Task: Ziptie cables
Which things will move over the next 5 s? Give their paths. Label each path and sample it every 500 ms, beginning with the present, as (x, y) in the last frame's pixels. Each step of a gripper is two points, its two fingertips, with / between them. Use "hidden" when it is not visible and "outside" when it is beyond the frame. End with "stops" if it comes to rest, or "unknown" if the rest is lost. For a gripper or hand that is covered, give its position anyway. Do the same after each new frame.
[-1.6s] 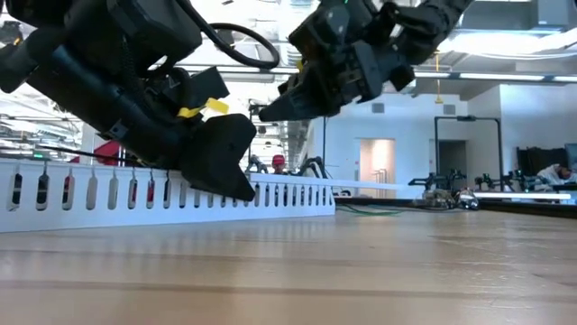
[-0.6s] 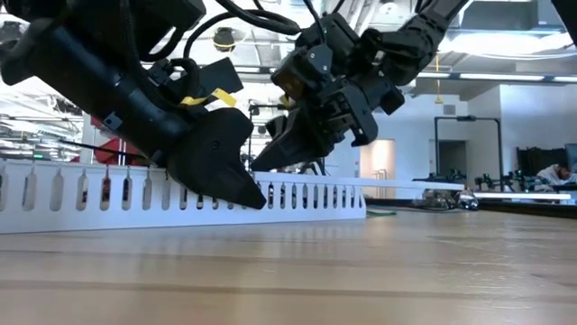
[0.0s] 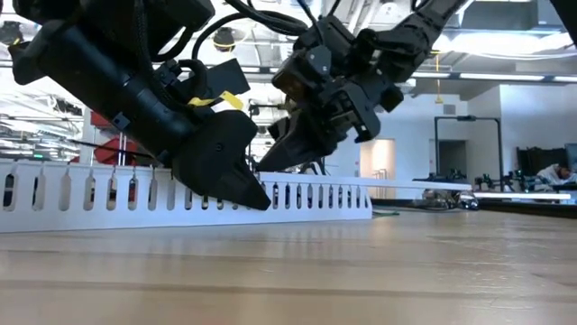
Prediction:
white slotted cable duct: (187, 198) (178, 197) (169, 197) (160, 195) (184, 197) (197, 197) (202, 197) (203, 197) stops
green cable: (382, 214) (376, 214) (370, 213) (367, 212) (380, 213) (393, 214) (401, 214) (404, 215) stops
left gripper: (267, 208)/(260, 201) (254, 209)/(247, 203) (241, 211)/(234, 204) (239, 209)/(233, 203) (262, 211)/(255, 204) (275, 212)/(267, 205) (279, 212)/(271, 205) (282, 211)/(274, 204) (285, 210)/(277, 203) (288, 209)/(282, 198) (292, 211)/(287, 193)
right gripper: (258, 169)/(261, 167) (252, 169)/(256, 167) (247, 170)/(251, 168) (239, 169)/(243, 167) (253, 149)/(264, 155) (284, 148)/(280, 155) (302, 162)/(285, 165) (305, 169)/(293, 169) (307, 174)/(301, 172) stops

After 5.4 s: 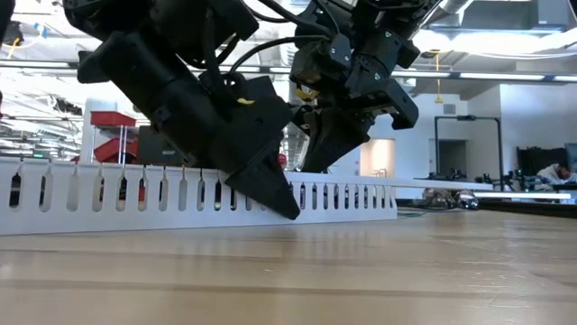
white slotted cable duct: (207, 199) (206, 199) (206, 199) (209, 200) (213, 200) (231, 200) stops
green cable: (408, 215) (408, 215) (409, 215) (412, 215) (416, 215) (468, 219) stops
left gripper: (296, 217)/(290, 192) (255, 217)/(246, 191) (270, 187)/(261, 183) (292, 192)/(281, 188) (298, 197)/(288, 190) (307, 207)/(297, 198) stops
right gripper: (307, 174)/(302, 172) (308, 174)/(303, 172) (309, 174)/(304, 172) (311, 174)/(306, 172) (308, 172)/(303, 169) (297, 145)/(291, 143) (334, 89)/(330, 87) (350, 132)/(344, 129) (334, 160)/(327, 157) (337, 165)/(331, 162) (340, 170)/(334, 167)

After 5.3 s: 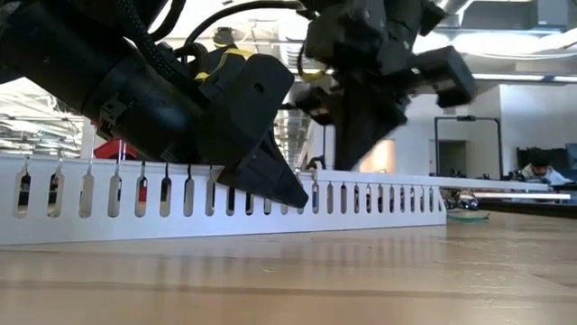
white slotted cable duct: (229, 200) (227, 200) (227, 200) (230, 200) (233, 200) (235, 200) (252, 201) (279, 201) (283, 201) (281, 200) (276, 200)
green cable: (467, 219) (466, 219) (466, 219) (467, 219) (468, 219) (469, 219) (501, 222) (549, 227) stops
left gripper: (304, 206)/(294, 198) (303, 206)/(293, 198) (303, 206)/(294, 198) (307, 205)/(297, 197) (309, 204)/(299, 197) (312, 203)/(302, 196) (323, 211)/(309, 198) (343, 221)/(325, 200) (317, 222)/(314, 206) (293, 225)/(296, 210) (285, 217)/(282, 203)
right gripper: (342, 172)/(336, 170) (314, 170)/(308, 167) (303, 151)/(297, 148) (312, 125)/(306, 121) (311, 126)/(305, 123) (309, 127)/(303, 124) (326, 133)/(311, 133) (357, 142)/(329, 148) (356, 105)/(341, 106) (371, 98)/(344, 109) (353, 121)/(339, 123)

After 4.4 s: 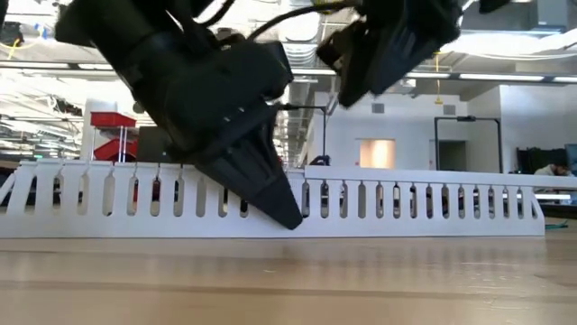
white slotted cable duct: (282, 200) (277, 200) (272, 201) (273, 201) (273, 201) (267, 201) (257, 200) (252, 200) (252, 200) (254, 200) (259, 200)
green cable: (554, 227) (553, 227) (553, 227) (552, 227) (551, 227) (545, 226) (534, 224) stops
left gripper: (295, 227)/(299, 211) (287, 219)/(285, 204) (283, 208)/(275, 197) (298, 187)/(286, 186) (294, 210)/(288, 197) (292, 222)/(289, 203) (290, 219)/(285, 203) (286, 219)/(280, 204) (285, 219)/(279, 204) (287, 219)/(281, 204) (291, 219)/(285, 204)
right gripper: (375, 94)/(345, 106) (357, 116)/(340, 120) (343, 135)/(336, 133) (343, 140)/(336, 137) (350, 146)/(344, 142) (354, 149)/(348, 146) (354, 149)/(348, 146) (343, 147)/(337, 144) (351, 170)/(344, 167) (336, 142)/(330, 138) (308, 137)/(303, 133)

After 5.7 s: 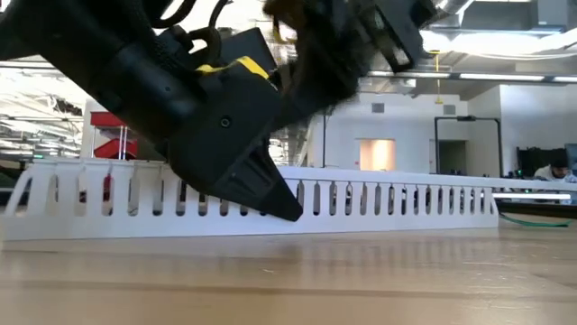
white slotted cable duct: (266, 200) (271, 200) (276, 200) (286, 199) (302, 199) (302, 200) (300, 200) (292, 200) (264, 200) (241, 200) (218, 203)
green cable: (533, 224) (536, 224) (539, 224) (541, 224) (557, 225) (558, 225) (555, 224) (550, 224) (538, 224) (511, 221) (454, 215)
left gripper: (297, 218)/(290, 205) (300, 220)/(294, 206) (303, 221)/(297, 207) (310, 220)/(303, 207) (321, 221)/(313, 207) (325, 220)/(317, 206) (328, 219)/(319, 204) (328, 221)/(316, 201) (308, 222)/(288, 196) (274, 187)/(250, 187) (276, 173)/(244, 180)
right gripper: (270, 130)/(265, 126) (284, 148)/(279, 144) (299, 165)/(293, 162) (277, 115)/(271, 111) (323, 127)/(309, 130) (336, 143)/(323, 144) (341, 159)/(331, 158) (341, 171)/(335, 168) (327, 169)/(321, 166) (320, 169)/(313, 166) (313, 168)/(307, 165)

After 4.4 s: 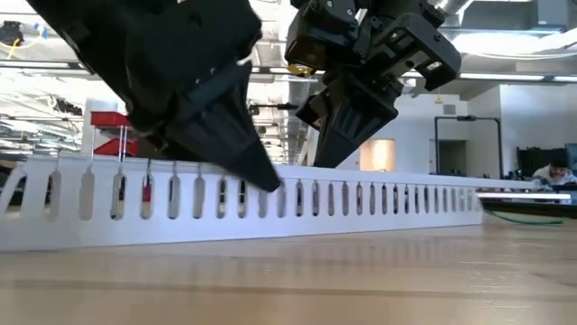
white slotted cable duct: (245, 200) (223, 202) (206, 204) (198, 200) (200, 199) (185, 200) (177, 197) (186, 194) (195, 192) (206, 190) (228, 179)
green cable: (523, 222) (465, 216) (422, 213) (411, 213) (408, 212) (389, 211) (383, 211) hidden hidden hidden hidden
left gripper: (274, 190)/(251, 188) (276, 176)/(245, 182) (271, 172)/(241, 179) (234, 181)/(224, 182) (227, 182)/(223, 181) (222, 189)/(214, 187) (204, 200)/(195, 194) (192, 207)/(184, 199) (179, 214)/(174, 205) (178, 217)/(173, 207) (205, 195)/(200, 188)
right gripper: (321, 169)/(315, 166) (314, 168)/(308, 166) (303, 169)/(297, 166) (310, 162)/(304, 159) (295, 149)/(288, 144) (271, 209)/(265, 203) (176, 177)/(172, 170) (242, 182)/(233, 176) (308, 187)/(293, 183) (349, 190)/(331, 187) (356, 188)/(339, 185)

